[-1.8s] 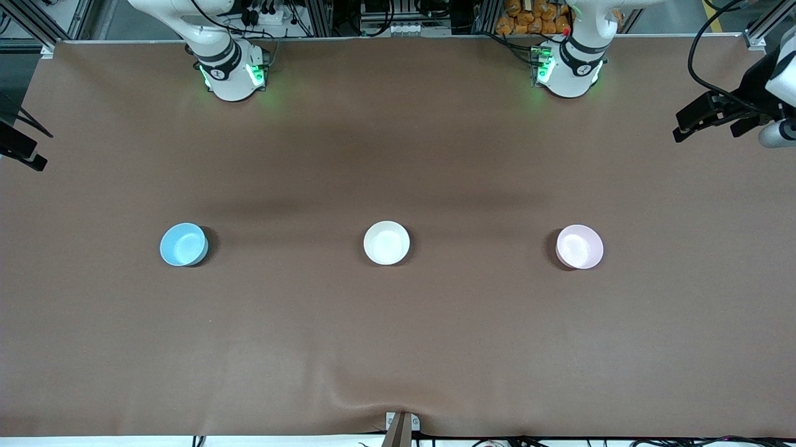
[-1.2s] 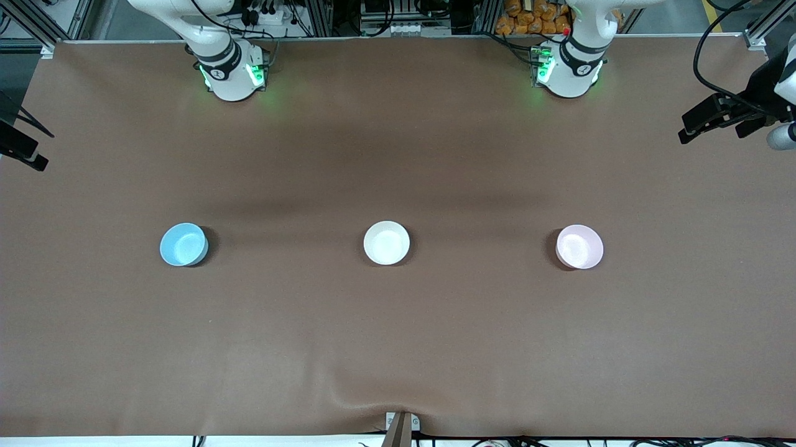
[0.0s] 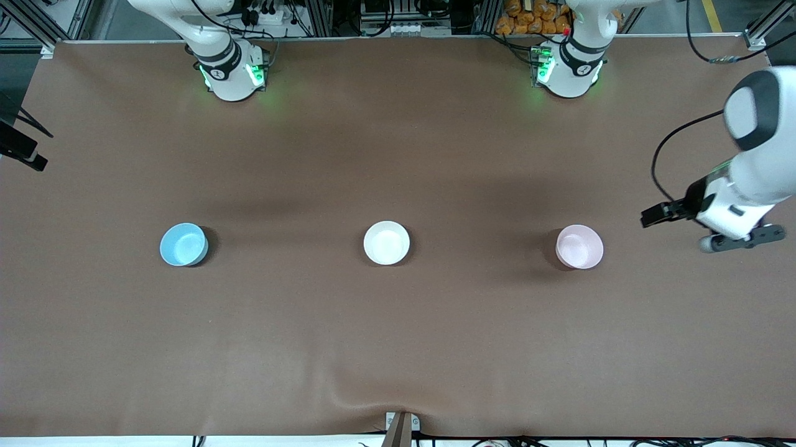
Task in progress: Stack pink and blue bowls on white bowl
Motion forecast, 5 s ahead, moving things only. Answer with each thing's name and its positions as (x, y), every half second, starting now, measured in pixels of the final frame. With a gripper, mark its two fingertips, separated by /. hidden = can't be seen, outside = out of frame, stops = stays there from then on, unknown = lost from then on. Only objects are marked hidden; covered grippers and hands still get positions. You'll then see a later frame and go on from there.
pink bowl: (580, 246) (580, 246) (580, 246) (580, 246) (572, 244) (554, 241) (536, 237) (489, 237) (442, 237) (395, 237) (391, 239)
robot's left gripper: (644, 224)/(684, 217) (613, 233)/(647, 226) (595, 246)/(621, 241) (593, 248)/(610, 245) (597, 247)/(600, 246) (596, 250)/(597, 250) (558, 237)/(559, 237) (488, 228)/(489, 227) (439, 229)/(440, 229) (414, 233)/(414, 232) (406, 234)/(407, 234)
robot's right gripper: outside/(43, 166) outside/(43, 166) outside/(43, 166) outside/(46, 166) outside/(46, 166) outside/(45, 166) outside/(44, 166) outside/(44, 166) outside/(44, 167) (5, 181)/(55, 187) (27, 199)/(71, 207)

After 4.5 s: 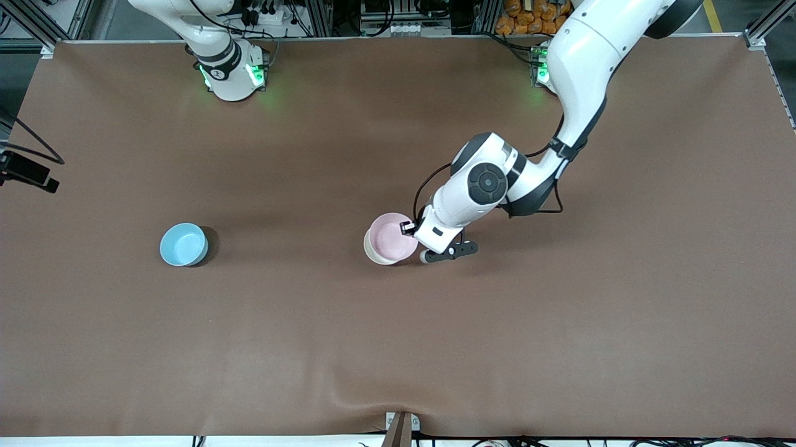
blue bowl: (184, 245) (184, 245) (184, 245) (184, 245) (184, 245) (184, 245) (185, 243) (193, 237) (200, 230) (215, 225) (296, 225)
robot's left gripper: (413, 233)/(414, 233) (406, 234)/(407, 234) (405, 234)/(406, 234) (403, 241)/(424, 237) (487, 232)/(527, 220) (579, 197)/(624, 182) (661, 157)/(711, 150) (656, 144)/(707, 137) (657, 144)/(708, 138) (659, 144)/(710, 138) (671, 145)/(721, 137)
robot's right gripper: (5, 181)/(54, 188) (30, 200)/(74, 208) (91, 236)/(128, 241) (120, 238)/(152, 242) (137, 239)/(162, 242) (150, 239)/(164, 241) (157, 240)/(166, 241) (162, 240)/(163, 240) (166, 229)/(167, 229) (187, 217)/(188, 218) (271, 210)/(271, 210)

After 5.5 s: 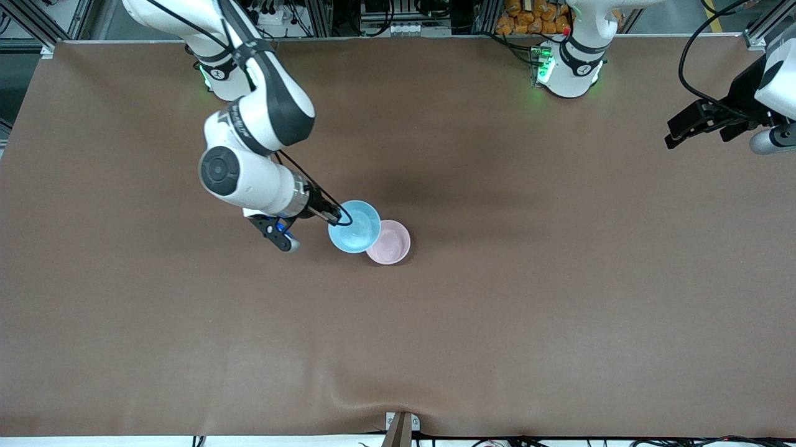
blue bowl: (354, 226) (378, 234) (387, 237) stops
robot's left gripper: (670, 145)/(720, 137) (664, 149)/(714, 142) (665, 150)/(714, 143) (668, 149)/(717, 141) (669, 148)/(718, 140) (673, 150)/(723, 143) (673, 153)/(724, 145) (672, 152)/(722, 145) (671, 149)/(721, 142) (669, 135)/(720, 128) (674, 130)/(727, 122)
robot's right gripper: (337, 211)/(338, 211) (362, 217)/(362, 217) (372, 220)/(372, 221) (371, 223)/(371, 224) (363, 217)/(377, 231) (307, 214)/(336, 237) (173, 242)/(208, 249) (75, 201)/(124, 193) (86, 159)/(135, 164) (72, 155)/(121, 158) (56, 169)/(105, 174)

